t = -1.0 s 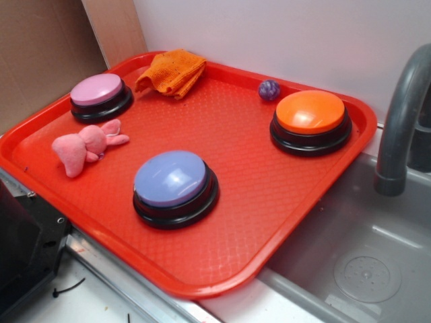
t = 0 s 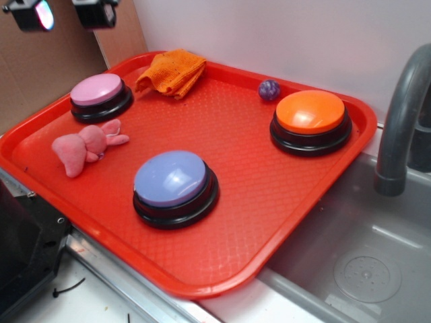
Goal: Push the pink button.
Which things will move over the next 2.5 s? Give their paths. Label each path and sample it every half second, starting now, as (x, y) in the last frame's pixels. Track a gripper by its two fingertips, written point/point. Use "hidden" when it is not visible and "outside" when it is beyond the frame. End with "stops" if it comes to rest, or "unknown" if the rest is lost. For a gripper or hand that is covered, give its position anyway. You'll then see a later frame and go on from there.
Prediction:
robot's right gripper: (49, 28)/(99, 26) (68, 66)/(115, 65) (81, 81)/(124, 81) (87, 83)/(128, 83) (77, 63)/(119, 65) (73, 45)/(118, 47)

